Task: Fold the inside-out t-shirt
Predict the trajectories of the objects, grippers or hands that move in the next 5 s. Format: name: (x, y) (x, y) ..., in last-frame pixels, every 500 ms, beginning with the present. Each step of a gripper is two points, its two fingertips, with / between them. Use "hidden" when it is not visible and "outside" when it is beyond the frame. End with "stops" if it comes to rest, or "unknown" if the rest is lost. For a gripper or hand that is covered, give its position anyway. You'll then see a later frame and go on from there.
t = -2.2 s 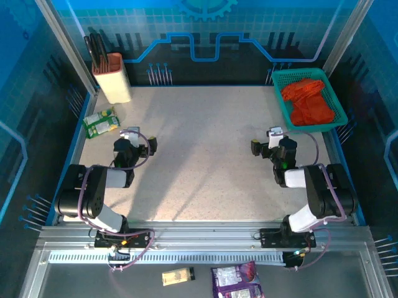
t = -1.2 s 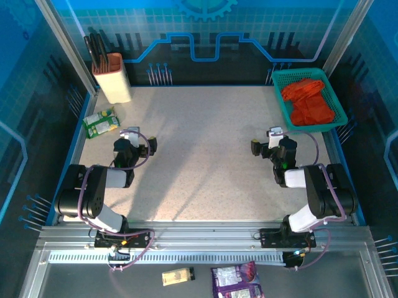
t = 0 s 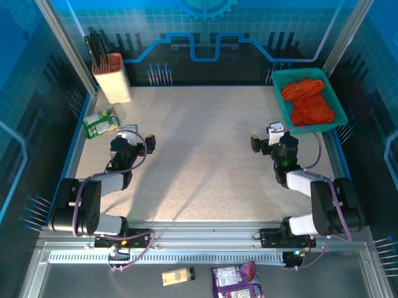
orange t-shirt: (308, 103) (308, 103) (308, 103) (308, 103) (308, 103) (307, 102) (279, 97) (212, 89) (198, 133) (200, 150) (200, 150)
robot's left gripper: (129, 135)/(150, 135) (123, 124)/(145, 122) (130, 136)/(149, 130) (133, 144)/(152, 137) (133, 148)/(152, 141) (133, 148)/(152, 140) (135, 148)/(153, 140) (135, 143)/(152, 135) (132, 142)/(150, 135) (142, 148)/(154, 143) (156, 143)/(167, 140)
robot's right gripper: (256, 136)/(277, 131) (262, 116)/(285, 114) (288, 96)/(303, 102) (296, 97)/(307, 103) (299, 103)/(309, 108) (303, 105)/(303, 105) (305, 52)/(305, 52) (214, 28)/(215, 27) (232, 92)/(239, 91) (244, 136)/(254, 138) (237, 149)/(248, 150)

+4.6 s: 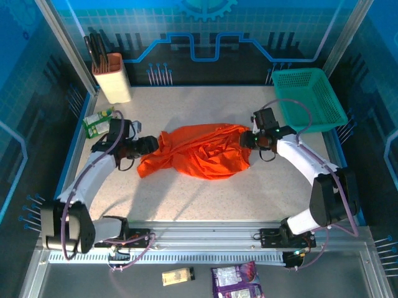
orange t-shirt: (200, 150) (200, 150) (200, 150) (181, 120) (194, 98) (209, 135) (213, 152) stops
robot's left gripper: (145, 149)/(156, 145) (158, 143)/(168, 140) (168, 146)/(168, 146) (131, 91)/(131, 91) (121, 71)/(121, 71) (224, 155)/(232, 158) (186, 138)/(196, 139) (161, 135)/(170, 133) (160, 139)/(170, 137) (166, 138)/(176, 138) (209, 142)/(216, 154)
robot's right gripper: (243, 141)/(253, 143) (236, 149)/(247, 151) (239, 148)/(239, 148) (244, 110)/(245, 110) (250, 60)/(252, 60) (264, 99)/(273, 101) (227, 142)/(234, 141) (201, 179)/(205, 173) (207, 185)/(207, 181) (216, 168)/(216, 167) (233, 153)/(233, 152)

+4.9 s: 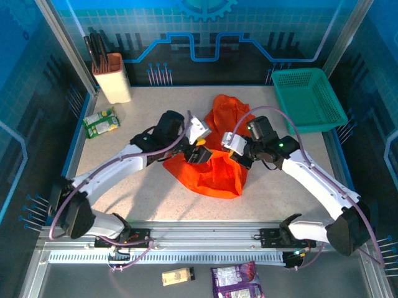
orange t-shirt: (216, 151) (220, 151) (225, 150) (229, 149) (231, 149) (234, 149) (236, 151) (234, 150) (228, 147) (224, 143) (218, 146)
robot's left gripper: (205, 143)/(212, 153) (221, 148)/(223, 156) (233, 142)/(233, 142) (236, 115)/(236, 115) (233, 123)/(233, 123) (227, 124)/(227, 124) (231, 128)/(231, 128) (235, 133)/(235, 133) (244, 140)/(244, 140) (242, 139)/(242, 140) (210, 114)/(211, 114)
robot's right gripper: (231, 155)/(231, 154) (241, 142)/(241, 142) (250, 127)/(250, 127) (251, 130)/(258, 128) (218, 171)/(218, 171) (237, 158)/(237, 157) (232, 160)/(235, 160) (224, 155)/(226, 155) (212, 144)/(223, 144) (212, 152)/(228, 151) (221, 159)/(222, 159)

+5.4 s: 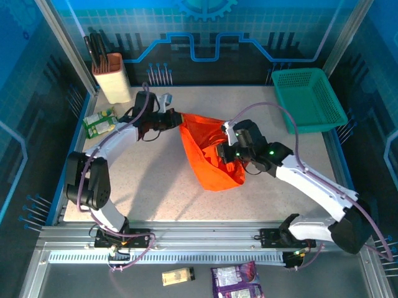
orange t-shirt: (213, 151) (208, 137) (212, 154) (188, 156) (188, 156) (188, 155) (188, 136) (191, 127) (198, 157) (199, 160) (200, 163)
robot's left gripper: (183, 120)/(183, 120) (153, 137)/(153, 137) (145, 134)/(145, 134) (153, 143)/(154, 143) (154, 144)/(154, 144) (155, 144)/(155, 144) (139, 116)/(139, 116) (119, 123)/(119, 123) (130, 148)/(130, 148) (135, 145)/(136, 145) (136, 144)/(136, 144)
robot's right gripper: (218, 149)/(219, 148) (236, 128)/(237, 128) (259, 161)/(264, 162) (234, 148)/(246, 148) (206, 132)/(218, 130) (212, 139)/(214, 138) (225, 97)/(225, 97) (274, 103)/(275, 103) (277, 149)/(282, 150) (227, 155)/(235, 153) (221, 174)/(230, 170)

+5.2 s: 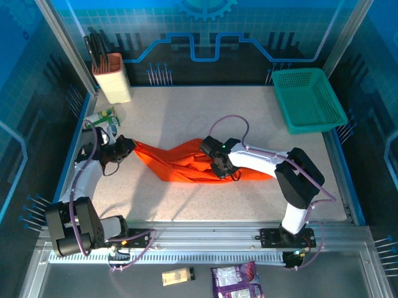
orange t-shirt: (200, 164) (207, 153) (208, 151) (205, 158) (202, 163) stops
robot's left gripper: (136, 144)/(136, 144) (124, 133)/(124, 132) (121, 129)/(121, 129) (140, 137)/(147, 133) (188, 147)/(195, 149) (211, 167)/(217, 174) (208, 167)/(211, 172) (211, 150)/(211, 150) (214, 149)/(218, 149) (203, 144)/(207, 144) (192, 144)/(196, 143)
robot's right gripper: (225, 172)/(228, 170) (249, 146)/(249, 146) (278, 151)/(279, 151) (249, 157)/(257, 157) (222, 174)/(231, 174) (236, 186)/(238, 186) (237, 185)/(238, 185) (244, 185)/(245, 185) (240, 176)/(244, 177) (215, 181)/(222, 183) (209, 177)/(217, 179)

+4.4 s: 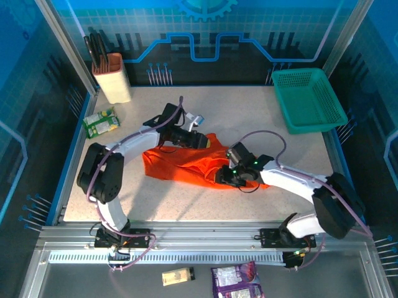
orange t-shirt: (205, 165) (205, 165) (205, 165) (210, 165) (220, 167) (223, 166) (230, 150) (230, 120) (220, 107) (218, 115) (214, 130)
robot's left gripper: (205, 145)/(210, 145) (192, 143)/(196, 143) (185, 141)/(189, 141) (153, 150)/(158, 149) (153, 150)/(159, 150) (158, 150)/(160, 150) (159, 127)/(159, 127) (139, 72)/(139, 72) (140, 75)/(140, 75) (134, 64)/(134, 64) (143, 106)/(143, 106)
robot's right gripper: (217, 180)/(224, 182) (210, 178)/(217, 180) (210, 175)/(210, 175) (225, 167)/(225, 168) (231, 167)/(231, 167) (232, 166)/(233, 166) (247, 123)/(248, 123) (269, 94)/(269, 94) (286, 83)/(287, 84) (262, 103)/(262, 103) (226, 134)/(227, 134)

